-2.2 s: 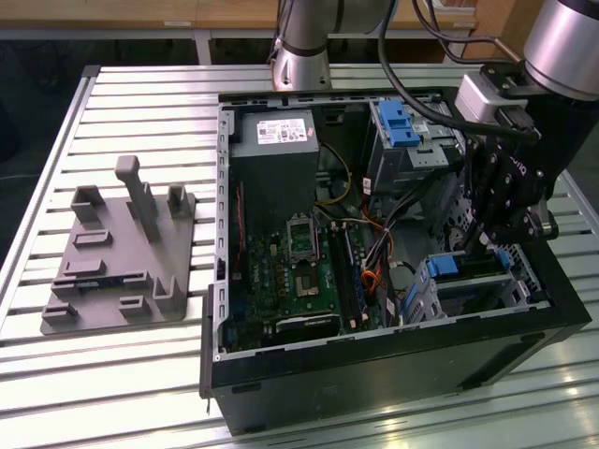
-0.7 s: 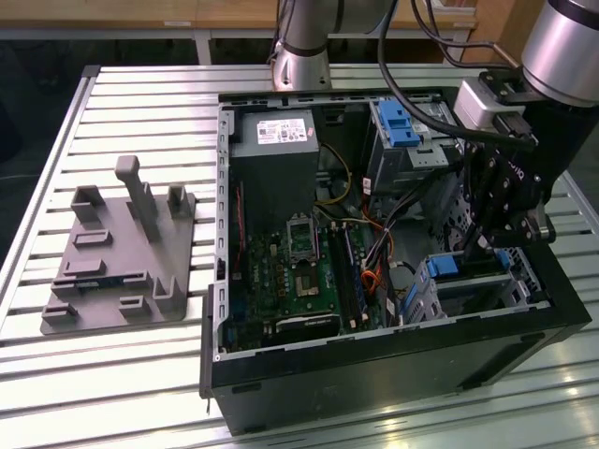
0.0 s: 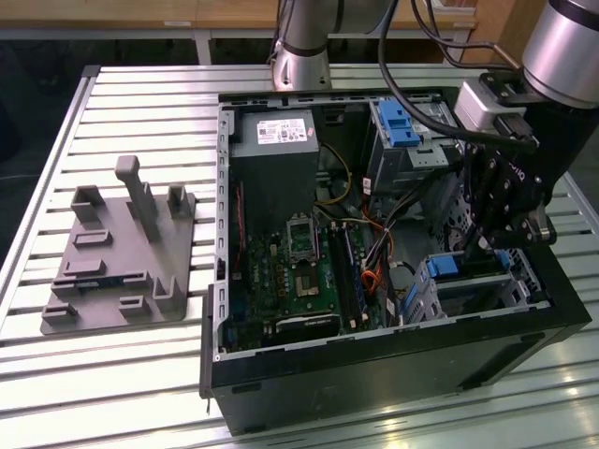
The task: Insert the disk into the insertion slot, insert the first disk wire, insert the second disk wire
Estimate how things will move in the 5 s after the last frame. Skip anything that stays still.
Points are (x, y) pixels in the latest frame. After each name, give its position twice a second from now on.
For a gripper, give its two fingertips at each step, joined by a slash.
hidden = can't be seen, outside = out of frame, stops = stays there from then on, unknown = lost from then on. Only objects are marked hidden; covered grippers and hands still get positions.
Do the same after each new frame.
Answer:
gripper: (482, 229)/(484, 232) (482, 230)/(484, 233) (482, 231)/(484, 233) (482, 232)/(484, 234) (482, 233)/(484, 235) (481, 229)/(487, 236) (482, 212)/(498, 229) (489, 198)/(506, 216) (497, 183)/(515, 201) (503, 172)/(522, 190) (503, 172)/(521, 190)

